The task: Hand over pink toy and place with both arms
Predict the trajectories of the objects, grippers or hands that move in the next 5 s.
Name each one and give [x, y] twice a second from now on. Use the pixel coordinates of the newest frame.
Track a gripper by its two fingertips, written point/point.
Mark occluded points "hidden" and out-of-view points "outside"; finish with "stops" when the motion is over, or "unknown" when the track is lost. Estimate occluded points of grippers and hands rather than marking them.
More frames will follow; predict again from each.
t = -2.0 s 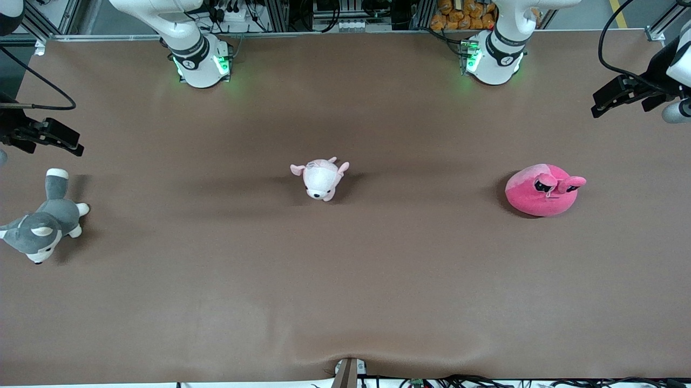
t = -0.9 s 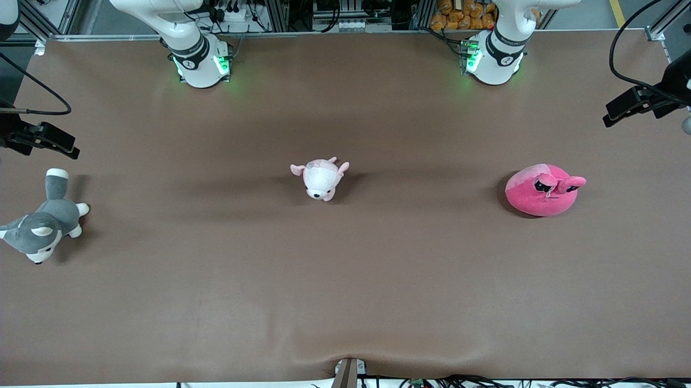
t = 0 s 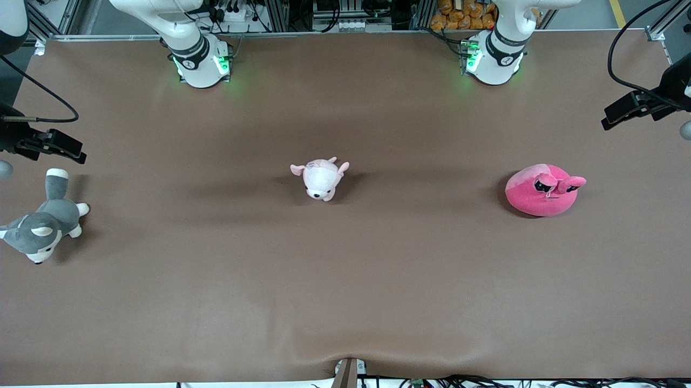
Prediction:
robot's left gripper: [607, 128]/[653, 117] [604, 127]/[650, 118] [605, 128]/[651, 118] [610, 129]/[655, 115] [612, 131]/[654, 114] [608, 145]/[642, 121] [599, 173]/[619, 139] [592, 184]/[610, 149] [608, 187]/[618, 150] [607, 190]/[613, 153] [601, 193]/[602, 159]

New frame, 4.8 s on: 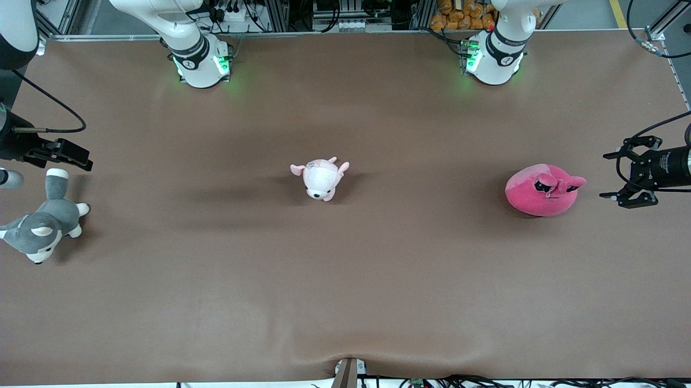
bright pink plush toy: [543, 191] [543, 191] [543, 191] [542, 191] [536, 198] [507, 195] [475, 196] [429, 191] [387, 182] [362, 173] [352, 170]
robot's left gripper: [603, 191]/[606, 156] [587, 193]/[588, 160] [574, 194]/[575, 167] [569, 186]/[569, 178] [560, 185]/[560, 181] [534, 181]/[534, 177] [498, 181]/[497, 176] [443, 174]/[442, 170] [405, 167]/[404, 162] [362, 152]/[362, 147] [361, 154]/[360, 149]
robot's right gripper: [46, 164]/[89, 167] [46, 165]/[88, 168] [46, 165]/[88, 168] [46, 167]/[88, 169] [49, 168]/[91, 171] [59, 171]/[99, 173] [88, 172]/[123, 172] [146, 173]/[175, 170] [223, 167]/[248, 168] [273, 156]/[293, 173] [311, 144]/[327, 170]

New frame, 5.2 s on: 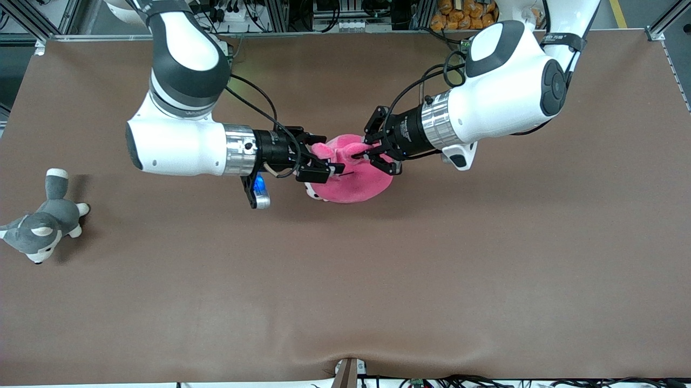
bright pink plush toy: [350, 170] [347, 174] [344, 178] [314, 186] [239, 199] [192, 207] [186, 212] [181, 222] stops
robot's left gripper: [356, 152]/[355, 148] [356, 152]/[355, 148] [357, 154]/[356, 149] [377, 176]/[370, 145] [455, 196]/[451, 152] [498, 190]/[513, 156] [528, 175]/[558, 152] [565, 154]/[607, 142] [574, 132]/[618, 126] [570, 125]/[614, 119] [571, 123]/[616, 117]
robot's right gripper: [326, 142]/[343, 167] [325, 153]/[337, 174] [332, 160]/[335, 165] [310, 170]/[312, 173] [217, 183]/[219, 186] [169, 194]/[171, 197] [163, 198]/[164, 203] [140, 195]/[149, 213] [124, 203]/[153, 212] [58, 185]/[98, 186] [22, 148]/[63, 147]

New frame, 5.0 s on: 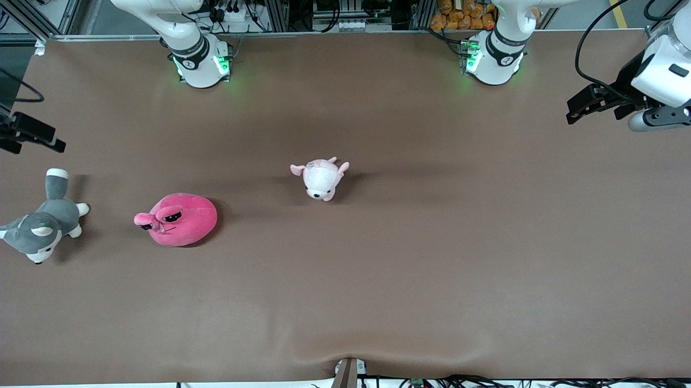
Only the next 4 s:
robot's left gripper: [571, 123]/[616, 117] [583, 129]/[626, 121] [582, 128]/[626, 121] [581, 124]/[626, 117] [585, 121]/[631, 114] stops
robot's right gripper: [22, 149]/[63, 148] [24, 140]/[67, 141] [38, 135]/[80, 137] [41, 133]/[83, 135] [43, 133]/[85, 135] [42, 133]/[84, 135] [33, 135]/[76, 138] stops

